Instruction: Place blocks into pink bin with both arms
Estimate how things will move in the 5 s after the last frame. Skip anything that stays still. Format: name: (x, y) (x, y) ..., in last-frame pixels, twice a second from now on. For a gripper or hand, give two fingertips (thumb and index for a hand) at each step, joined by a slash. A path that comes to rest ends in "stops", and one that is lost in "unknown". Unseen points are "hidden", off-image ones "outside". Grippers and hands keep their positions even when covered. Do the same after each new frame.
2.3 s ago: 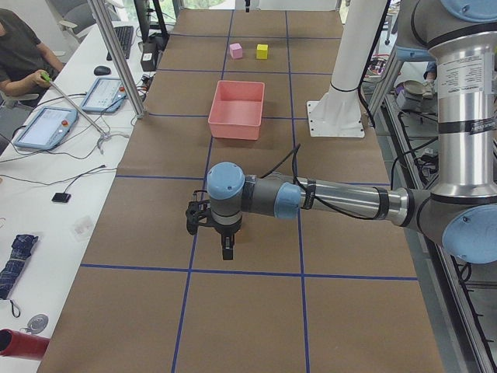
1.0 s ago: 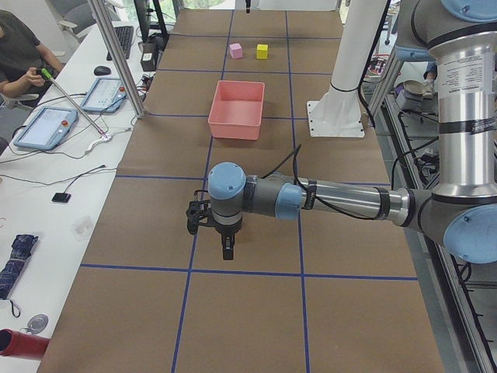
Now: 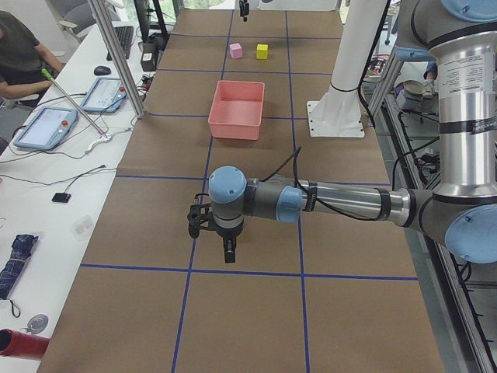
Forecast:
pink block: (236, 51) (236, 51) (236, 51) (236, 51) (236, 51) (235, 50) (234, 50) (234, 65) (237, 79) (243, 93) (244, 101)
robot's left gripper: (230, 258)/(230, 231) (229, 257)/(230, 230) (230, 258)/(230, 231) (231, 259)/(232, 232) (231, 258)/(232, 231) (231, 258)/(232, 231) (230, 257)/(232, 230) (224, 249)/(228, 223) (224, 226)/(226, 202) (227, 202)/(229, 180) (225, 191)/(232, 173)
robot's right gripper: (245, 23)/(242, 19) (242, 36)/(237, 30) (240, 47)/(235, 40) (239, 50)/(234, 44) (239, 53)/(234, 47) (239, 54)/(235, 50) (234, 46)/(232, 43) (231, 61)/(232, 58) (241, 86)/(242, 82) (246, 98)/(247, 94) (245, 99)/(247, 92)

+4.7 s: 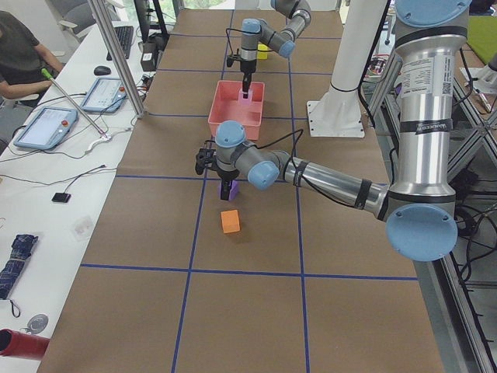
pink block: (245, 97) (244, 103) (243, 109) (243, 109) (243, 109) (243, 109) (243, 109) hidden hidden hidden (243, 109)
purple block: (230, 190) (230, 190) (230, 190) (230, 190) (230, 187) (231, 174) (233, 159) (237, 139) (242, 119) (246, 113) (248, 122)
robot's left gripper: (225, 197)/(229, 177) (226, 192)/(233, 174) (221, 193)/(230, 176) (222, 194)/(232, 179) (221, 198)/(231, 183) (226, 192)/(231, 182) (229, 160)/(229, 149) (233, 114)/(232, 104) (242, 108)/(240, 99) (246, 118)/(245, 109) (246, 120)/(244, 107)
robot's right gripper: (246, 100)/(247, 95) (244, 96)/(247, 89) (238, 71)/(240, 64) (237, 63)/(238, 54) (236, 60)/(236, 52) (236, 57)/(236, 48) (236, 40)/(236, 32) (243, 28)/(242, 21) (248, 30)/(247, 23) (255, 43)/(254, 37) (255, 48)/(257, 42)

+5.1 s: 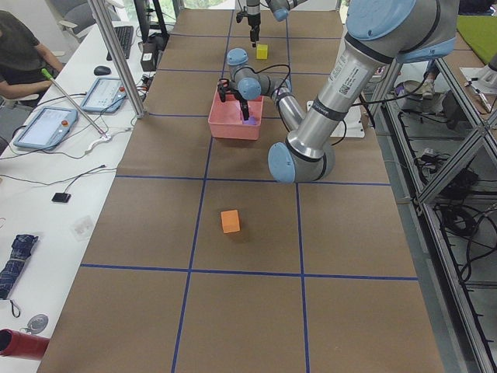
yellow block: (262, 51) (262, 51) (256, 47) (249, 43) (244, 43) (243, 65) (243, 83) (244, 86) (245, 90) (245, 94) (244, 98)
robot's left gripper: (246, 120)/(243, 107) (246, 121)/(243, 107) (245, 121)/(242, 107) (239, 114)/(236, 99) (227, 141)/(230, 125) (217, 171)/(221, 152) (211, 184)/(216, 165) (214, 195)/(217, 176) (221, 206)/(221, 186) (229, 218)/(226, 199) (232, 226)/(229, 207)
robot's right gripper: (255, 49)/(258, 42) (259, 52)/(262, 45) (262, 56)/(264, 48) (262, 54)/(263, 50) (241, 42)/(244, 38) (239, 63)/(244, 59) (242, 89)/(246, 84) (243, 91)/(248, 86) (243, 91)/(249, 85) (239, 84)/(247, 77) (235, 75)/(243, 68)

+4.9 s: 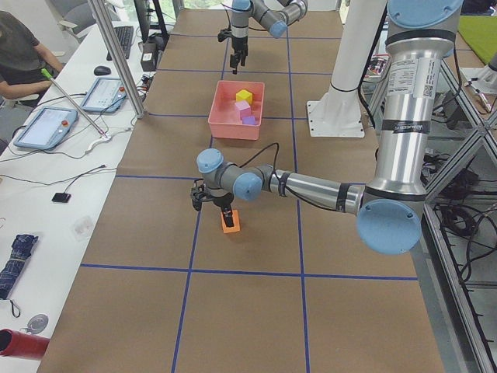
orange block: (230, 221) (229, 219) (228, 217) (220, 172) (222, 138) (229, 112) (228, 117) stops
robot's left gripper: (232, 226)/(229, 207) (234, 229)/(232, 210) (232, 227)/(231, 214) (222, 182)/(219, 170) (229, 125)/(225, 115) (234, 112)/(231, 104) (231, 119)/(228, 111) (229, 117)/(225, 103) (234, 153)/(236, 136) (217, 210)/(226, 189) (210, 251)/(219, 225)
robot's right gripper: (236, 76)/(243, 68) (236, 73)/(243, 65) (232, 62)/(240, 55) (235, 55)/(240, 47) (234, 46)/(237, 38) (234, 45)/(237, 37) (234, 46)/(237, 37) (235, 44)/(237, 35) (236, 27)/(237, 19) (238, 14)/(239, 7) (243, 13)/(244, 8)

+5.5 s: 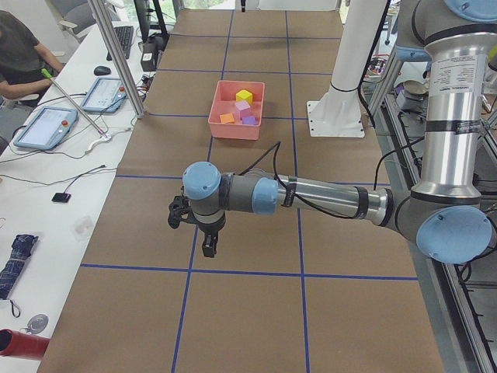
hand on the left: (51, 80)/(56, 82) (52, 67)/(57, 70) (52, 54)/(59, 57) (54, 51)/(61, 55) (57, 57)/(64, 61) (57, 62)/(64, 64) (57, 65)/(63, 66) stops
robot's left gripper: (213, 252)/(219, 225) (218, 257)/(222, 230) (218, 260)/(222, 233) (218, 261)/(222, 233) (219, 263)/(222, 234) (221, 264)/(223, 236) (226, 266)/(227, 238) (227, 271)/(227, 242) (225, 280)/(226, 251) stops

